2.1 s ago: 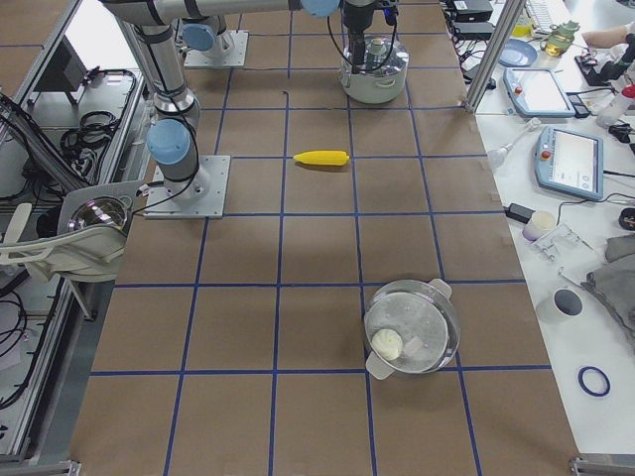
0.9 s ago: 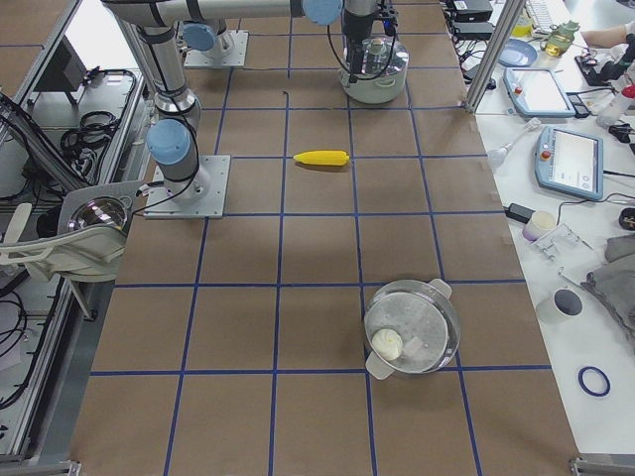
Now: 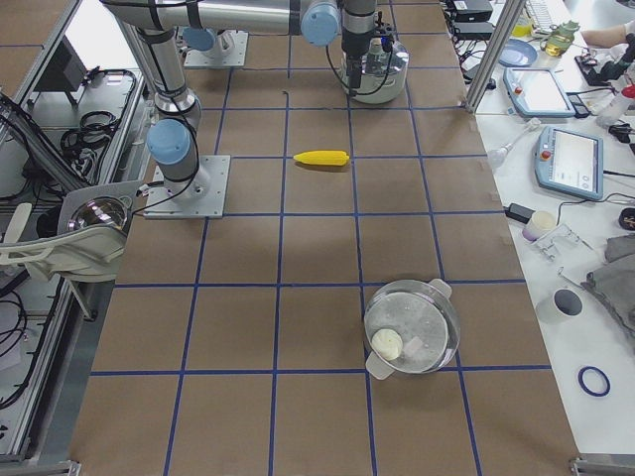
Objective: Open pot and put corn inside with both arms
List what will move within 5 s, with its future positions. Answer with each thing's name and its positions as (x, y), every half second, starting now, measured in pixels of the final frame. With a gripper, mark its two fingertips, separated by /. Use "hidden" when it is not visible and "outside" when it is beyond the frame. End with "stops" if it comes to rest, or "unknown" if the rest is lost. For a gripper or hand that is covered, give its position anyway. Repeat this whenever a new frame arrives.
yellow corn cob: (321, 158) (321, 158) (321, 158) (322, 157) (322, 157) (324, 154) (338, 134) (352, 110) (363, 84) (366, 66) (368, 57)
glass pot lid: (376, 54) (376, 54) (376, 54) (376, 54) (376, 54) (376, 54) (376, 54) (376, 53) (375, 46) (372, 28) (364, 21)
left gripper: (353, 96)/(353, 86) (344, 122)/(344, 112) (335, 148)/(335, 138) (330, 163)/(330, 153) (330, 163)/(330, 153) (332, 160)/(332, 151) (347, 140)/(347, 131) (362, 116)/(362, 107) (374, 90)/(374, 81) (375, 73)/(375, 64) (377, 63)/(377, 55)
right gripper: outside outside outside outside outside (374, 28)/(374, 21) (376, 40)/(376, 33) (377, 46)/(377, 40) (376, 39)/(376, 34) (373, 21)/(373, 16) (365, 14)/(365, 9)

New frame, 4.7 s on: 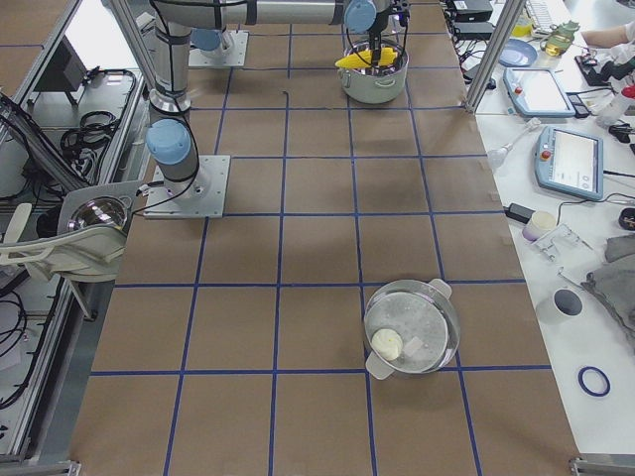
yellow corn cob: (367, 59) (369, 55) (371, 52) (373, 58) (375, 67) stops
glass pot lid: (371, 20) (359, 22) (348, 23) (344, 28) (344, 34) stops
left gripper: (376, 65)/(376, 57) (377, 62)/(377, 53) (378, 58)/(378, 50) (378, 58)/(378, 49) (377, 59)/(377, 49) (379, 57)/(379, 47) (382, 53)/(382, 44) (360, 62)/(360, 53) (352, 69)/(352, 60) (352, 72)/(352, 63) (353, 74)/(353, 65)
right gripper: (372, 13)/(372, 8) (360, 15)/(360, 10) (349, 17)/(349, 12) (345, 20)/(345, 15) (345, 24)/(345, 17) outside outside outside outside outside outside

